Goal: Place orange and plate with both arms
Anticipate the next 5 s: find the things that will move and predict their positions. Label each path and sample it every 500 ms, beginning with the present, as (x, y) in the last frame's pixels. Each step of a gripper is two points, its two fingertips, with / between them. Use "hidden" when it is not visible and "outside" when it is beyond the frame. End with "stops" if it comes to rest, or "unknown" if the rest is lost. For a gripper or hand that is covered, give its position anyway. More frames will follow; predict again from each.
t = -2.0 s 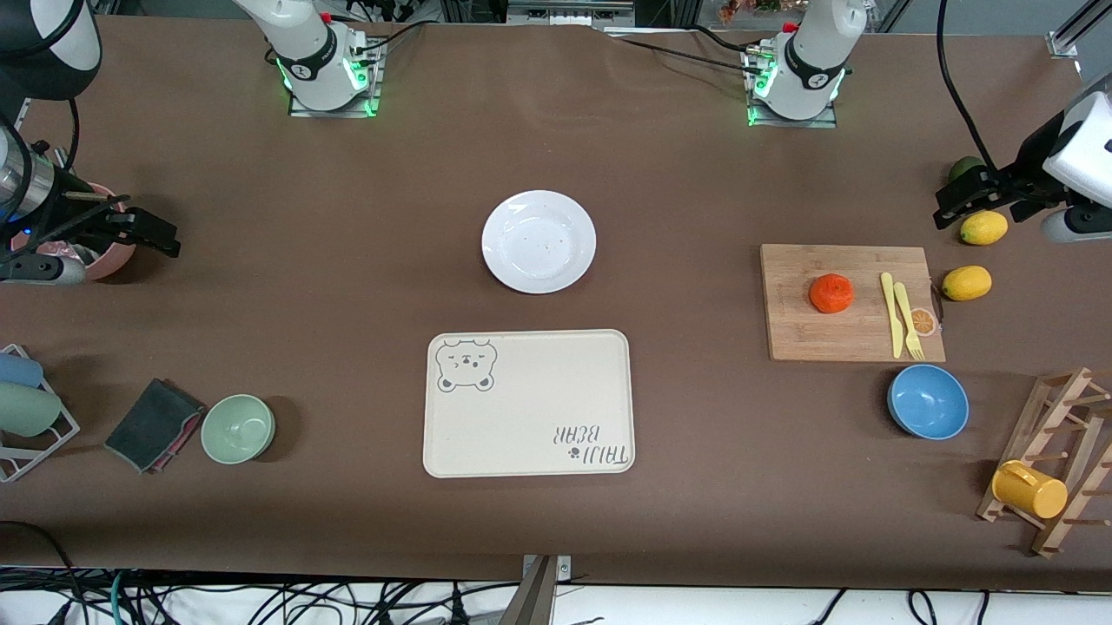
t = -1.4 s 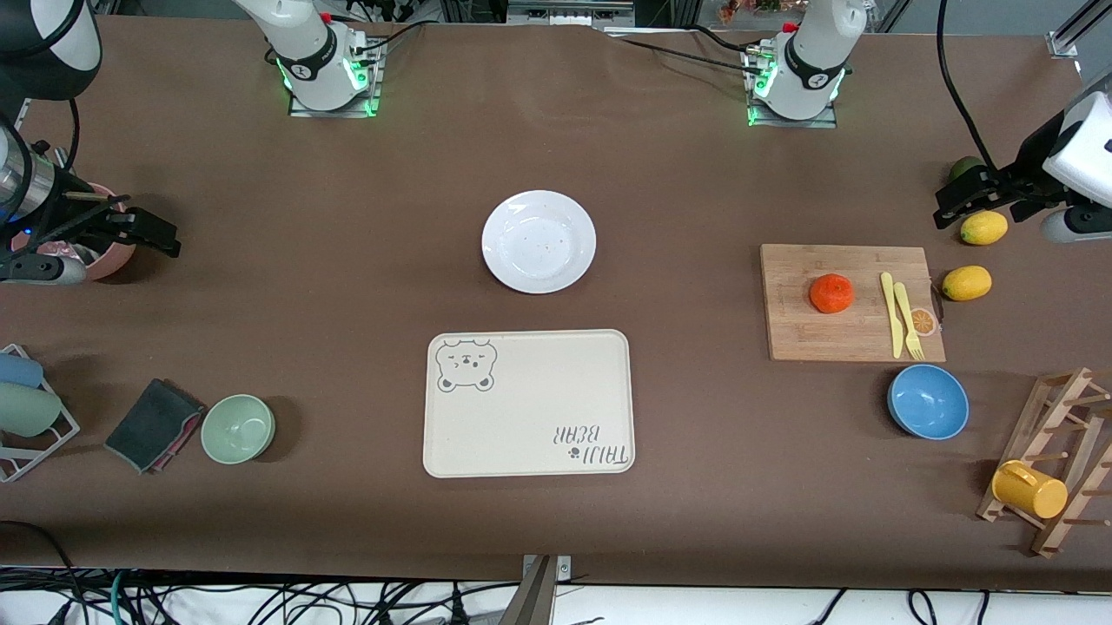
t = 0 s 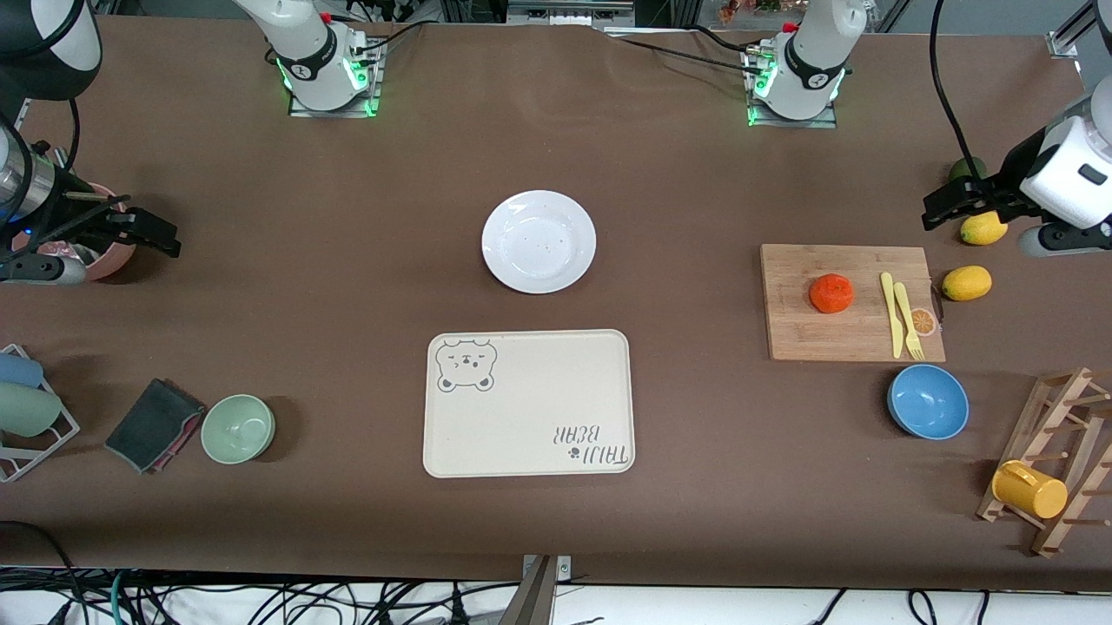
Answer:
orange: (832, 293) (832, 293) (832, 293) (832, 293) (832, 293) (832, 293) (832, 293) (802, 301) (717, 285) (615, 252) (571, 243)
robot's left gripper: (927, 222)/(996, 216) (911, 235)/(976, 229) (892, 243)/(953, 237) (845, 274)/(897, 270) (828, 290)/(874, 285) (817, 299)/(861, 293) (814, 298)/(853, 294) (793, 305)/(827, 302) (701, 295)/(735, 295) (595, 254)/(631, 255) (530, 230)/(565, 230)

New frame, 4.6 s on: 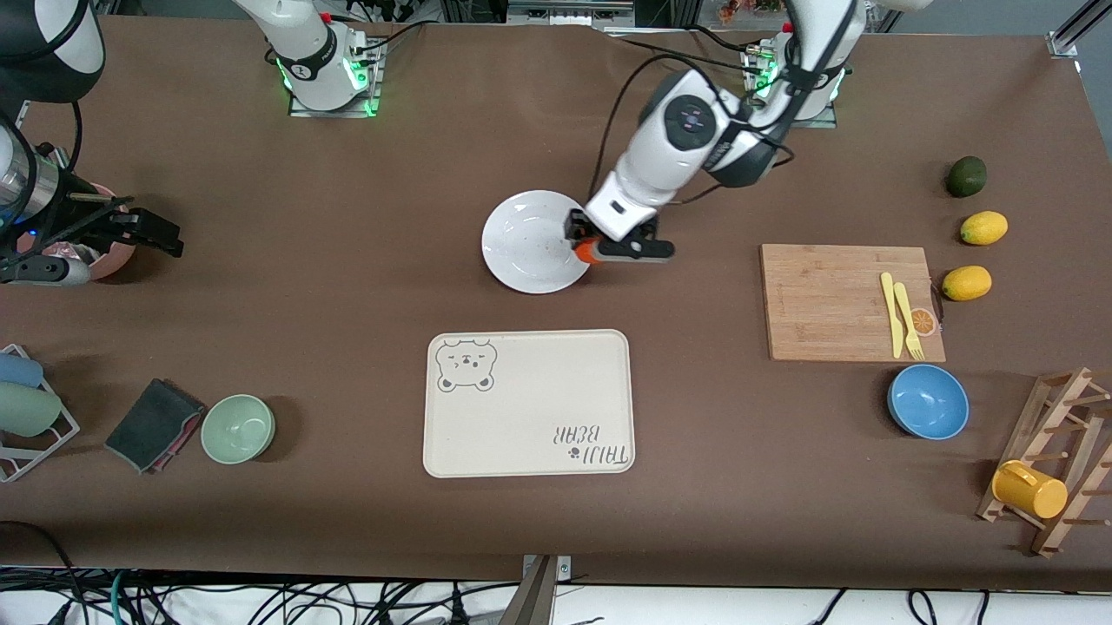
orange: (592, 245) (565, 242) (542, 240) hidden (542, 240) (542, 240) (542, 240) (542, 240) (544, 240) (548, 258) (550, 302)
white plate: (539, 241) (539, 241) (539, 241) (539, 241) (539, 241) (539, 241) (539, 241) (539, 241) (541, 242) (542, 256) (537, 289)
robot's left gripper: (574, 243)/(610, 245) (524, 229)/(559, 228) (525, 240)/(561, 238) (555, 266)/(602, 257) (742, 262)/(801, 253) (896, 215)/(958, 202) (905, 205)/(967, 191) (916, 209)/(977, 193) (895, 212)/(953, 198) (914, 216)/(973, 201) (920, 219)/(977, 203)
robot's right gripper: (113, 246)/(177, 250) (113, 246)/(177, 250) (116, 247)/(180, 250) (194, 251)/(250, 247) (323, 261)/(361, 257) (389, 241)/(416, 234) (441, 244)/(470, 238) (467, 247)/(495, 244) (487, 253)/(506, 250) (497, 258)/(501, 257) (491, 289)/(494, 288)

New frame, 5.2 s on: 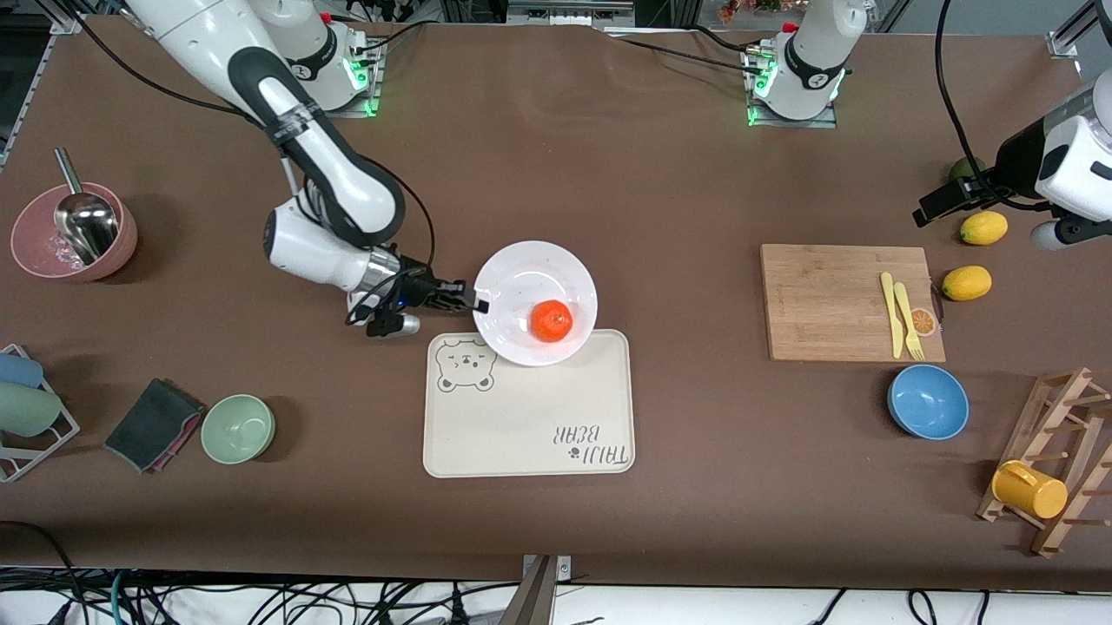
orange: (551, 321) (537, 371) (527, 410) stops
white plate: (535, 304) (523, 353) (513, 391) (511, 402) stops
robot's right gripper: (483, 308)/(485, 307) (456, 363)/(458, 363) (463, 395)/(465, 395) (438, 415)/(451, 413) (387, 438)/(418, 427) (354, 423)/(387, 405) (310, 382)/(347, 366) (264, 353)/(308, 336) (217, 295)/(272, 287) (131, 237)/(190, 237) (118, 236)/(180, 237)

